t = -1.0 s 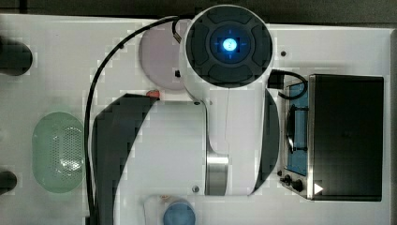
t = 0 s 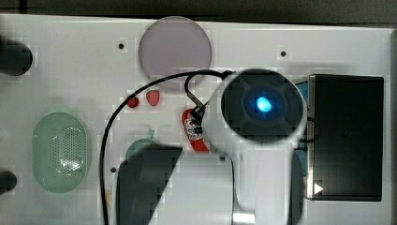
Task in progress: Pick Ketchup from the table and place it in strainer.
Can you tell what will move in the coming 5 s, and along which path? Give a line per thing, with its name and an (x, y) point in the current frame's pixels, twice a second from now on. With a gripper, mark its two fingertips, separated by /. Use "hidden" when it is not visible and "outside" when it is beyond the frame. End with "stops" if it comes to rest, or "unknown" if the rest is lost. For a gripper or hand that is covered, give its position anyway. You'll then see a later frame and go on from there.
red ketchup bottle: (197, 136) hidden (197, 136) hidden hidden hidden (197, 127) (160, 129) (118, 135) (76, 140) (65, 143)
robot gripper: (218, 138)/(267, 137) (198, 115)/(238, 112) (192, 126)/(226, 116) (186, 135)/(216, 123) (185, 139)/(210, 128) (187, 138)/(207, 129) (187, 135)/(208, 126) (149, 137)/(172, 129) (107, 142)/(129, 136) (65, 148)/(86, 143) (47, 151)/(74, 148)

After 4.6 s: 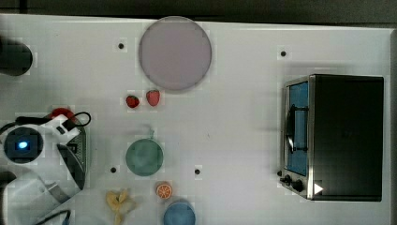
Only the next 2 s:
robot gripper: (53, 150)/(74, 145) (45, 151)/(73, 149) (38, 154)/(72, 155) (74, 149)/(122, 148) (200, 127)/(253, 128)

